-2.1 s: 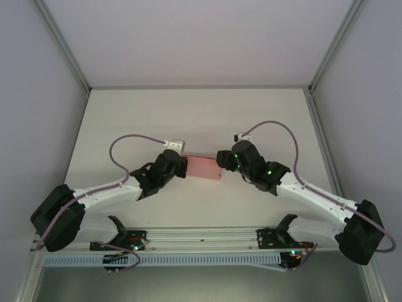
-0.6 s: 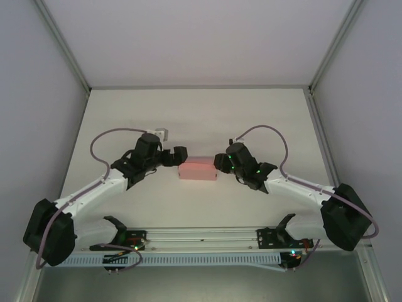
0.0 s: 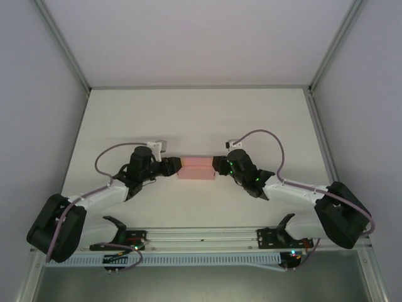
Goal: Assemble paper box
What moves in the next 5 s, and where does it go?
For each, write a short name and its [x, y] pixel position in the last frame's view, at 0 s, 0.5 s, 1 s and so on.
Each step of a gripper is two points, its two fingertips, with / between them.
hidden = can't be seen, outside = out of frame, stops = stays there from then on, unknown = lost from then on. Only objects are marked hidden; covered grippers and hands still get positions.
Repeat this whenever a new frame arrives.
pink paper box: [196, 168] [196, 169] [194, 168] [194, 167] [194, 167] [194, 166] [196, 154] [198, 149] [199, 158] stops
robot's left gripper: [176, 161]/[182, 161] [177, 161]/[180, 161] [177, 160]/[180, 160] [163, 146]/[182, 146] [139, 138]/[161, 135] [133, 143]/[155, 139] [131, 143]/[154, 139] [140, 143]/[161, 140] [163, 146]/[177, 141] [165, 151]/[178, 146] [165, 152]/[179, 148]
robot's right gripper: [215, 159]/[222, 158] [214, 162]/[217, 161] [213, 161]/[216, 159] [213, 156]/[224, 153] [192, 167]/[202, 146] [188, 172]/[189, 155] [193, 157]/[193, 149] [190, 153]/[190, 145] [194, 164]/[195, 156] [193, 167]/[194, 150] [195, 159]/[200, 138]

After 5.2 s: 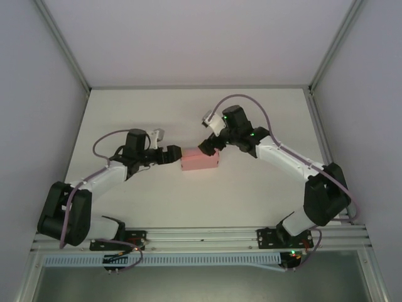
pink paper box: [200, 159] [199, 158] [199, 157] [199, 154] [196, 152] [193, 153] [193, 153] [193, 152] [195, 142] [202, 155] [203, 159]
robot's left gripper: [169, 154]/[183, 152] [175, 156]/[185, 155] [180, 157]/[184, 157] [182, 156]/[184, 156] [173, 147]/[183, 146] [140, 134]/[162, 130] [122, 141]/[145, 134] [122, 141]/[145, 134] [122, 141]/[145, 135] [120, 142]/[144, 136] [117, 142]/[141, 136]
robot's right gripper: [200, 143]/[213, 127] [212, 147]/[223, 142] [213, 146]/[215, 144] [215, 146]/[217, 145] [204, 144]/[210, 141] [189, 145]/[202, 128] [186, 157]/[191, 140] [192, 156]/[194, 148] [194, 149]/[194, 140] [200, 155]/[200, 145] [205, 171]/[206, 148]

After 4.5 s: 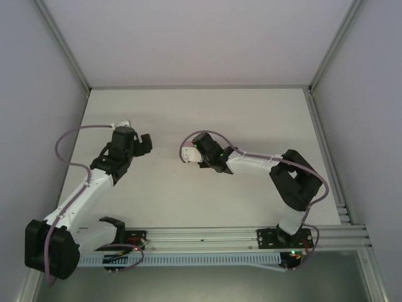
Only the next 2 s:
robot's left gripper: [120, 142]/[144, 136] [118, 142]/[141, 136] [100, 146]/[124, 139] [102, 149]/[125, 144] [105, 139]/[128, 135]
robot's right gripper: [200, 155]/[200, 145] [205, 171]/[206, 148] [230, 133]/[251, 119] [261, 145]/[283, 143] [268, 136]/[290, 138]

